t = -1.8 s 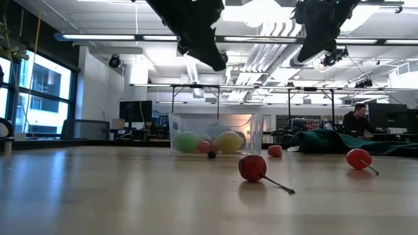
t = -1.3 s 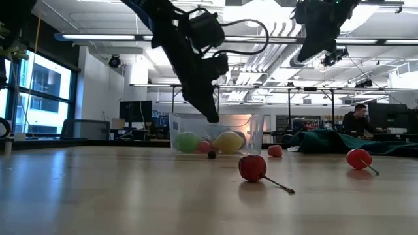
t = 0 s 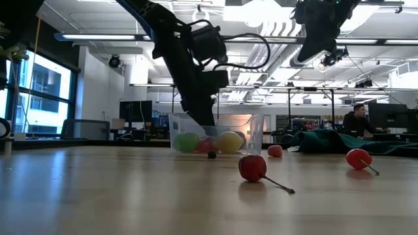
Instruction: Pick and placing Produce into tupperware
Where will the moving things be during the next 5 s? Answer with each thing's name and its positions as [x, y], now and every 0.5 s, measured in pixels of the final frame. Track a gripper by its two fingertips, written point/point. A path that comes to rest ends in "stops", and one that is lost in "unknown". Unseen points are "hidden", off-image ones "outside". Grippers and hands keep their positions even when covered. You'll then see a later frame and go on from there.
clear plastic container: [216, 134] [216, 134] [216, 134] [216, 134] [216, 134] [218, 134] [224, 134] [229, 134] stops
robot's left gripper: [212, 134]/[214, 135] [212, 135]/[214, 136] [219, 116]/[221, 117] [210, 88]/[211, 86] [198, 107]/[203, 105] [207, 134]/[212, 134] [212, 137]/[215, 138] [214, 145]/[217, 148] [211, 148]/[212, 152] [211, 148]/[211, 153] [213, 143]/[213, 150]

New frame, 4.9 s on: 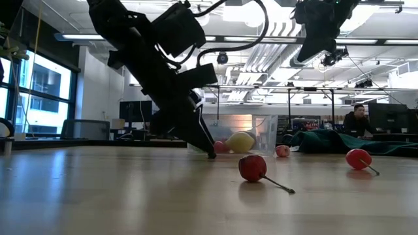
small dark berry: [212, 155] [212, 155] hidden hidden hidden hidden hidden hidden [217, 114] [223, 58] [225, 113]
robot's left gripper: [213, 145]/[213, 151] [214, 144]/[213, 151] [217, 151]/[216, 159] [214, 158]/[214, 164] [213, 160]/[213, 164] [209, 161]/[208, 166] [208, 162]/[208, 165] [208, 163]/[208, 165] [219, 117]/[219, 118] [226, 58]/[227, 58] [226, 115]/[227, 115]

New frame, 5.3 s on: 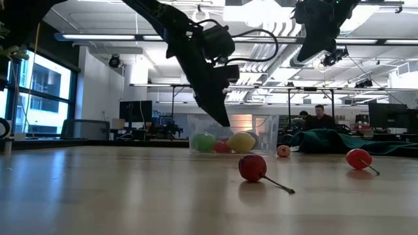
small dark berry: [226, 124] [227, 130] [227, 134] hidden hidden hidden hidden hidden hidden hidden hidden
robot's left gripper: [227, 126]/[228, 126] [226, 131]/[226, 131] [226, 132]/[228, 132] [227, 117]/[229, 116] [225, 83]/[224, 80] [238, 54]/[233, 48] [264, 65]/[259, 55] [279, 105]/[272, 97] [259, 140]/[249, 136] [255, 151]/[245, 148] [264, 146]/[255, 141]

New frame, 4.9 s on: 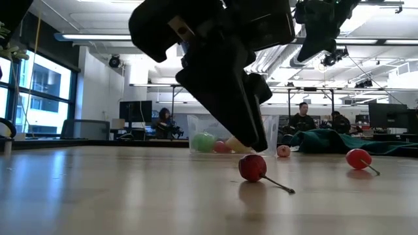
dark red cherry with stem: [253, 168] [253, 168] [253, 168] [253, 168] [253, 168] [253, 168] [253, 168] [253, 168] [254, 162] [257, 147] [260, 134]
robot's left gripper: [261, 147]/[252, 142] [263, 149]/[251, 143] [266, 159]/[255, 158] [265, 165]/[253, 167] [266, 164]/[254, 168] [263, 165]/[251, 170] [266, 175]/[253, 181] [262, 176]/[250, 183] [257, 178]/[249, 183] [256, 178]/[250, 182] [272, 120]/[270, 119]

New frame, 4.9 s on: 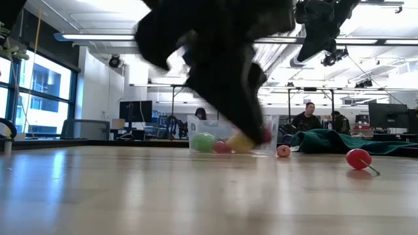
dark red cherry with stem: [260, 134] hidden hidden hidden [227, 136] [226, 139] stops
robot's left gripper: [266, 143]/[262, 144] [264, 52]/[265, 49] [244, 60]/[246, 59] [230, 116]/[230, 116] [228, 135]/[229, 135] [230, 135]/[231, 134] [232, 123]/[232, 122] [222, 69]/[223, 66] [188, 71]/[188, 69] [178, 70]/[176, 68] [177, 70]/[176, 68]

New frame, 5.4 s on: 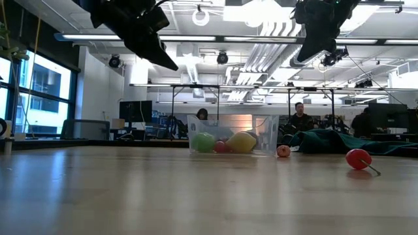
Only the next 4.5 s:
robot's right gripper: [298, 61]/[298, 61] [298, 61]/[298, 61] [276, 34]/[276, 34] [302, 49]/[302, 49] [313, 118]/[313, 118] [302, 117]/[302, 118] [297, 138]/[296, 139] [289, 154]/[291, 154] [282, 149]/[283, 149] [284, 154]/[284, 154]

